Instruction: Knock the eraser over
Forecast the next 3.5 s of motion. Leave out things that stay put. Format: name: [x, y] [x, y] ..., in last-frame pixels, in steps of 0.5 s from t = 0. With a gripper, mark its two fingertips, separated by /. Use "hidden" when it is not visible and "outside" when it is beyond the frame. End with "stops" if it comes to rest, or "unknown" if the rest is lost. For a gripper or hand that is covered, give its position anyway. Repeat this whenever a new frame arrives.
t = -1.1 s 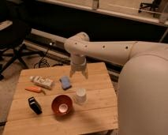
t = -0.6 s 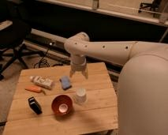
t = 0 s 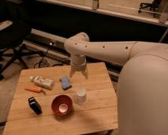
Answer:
black eraser: [35, 106] [35, 106] [35, 106] [35, 106] [35, 106] [37, 105] [40, 104] [41, 103]
robot's right gripper: [71, 76]/[86, 77] [71, 76]/[86, 77] [70, 76]/[86, 77] [43, 79]/[61, 76] [22, 93]/[39, 85] [10, 105]/[13, 102] [15, 112]/[16, 111] [41, 104]/[42, 104]

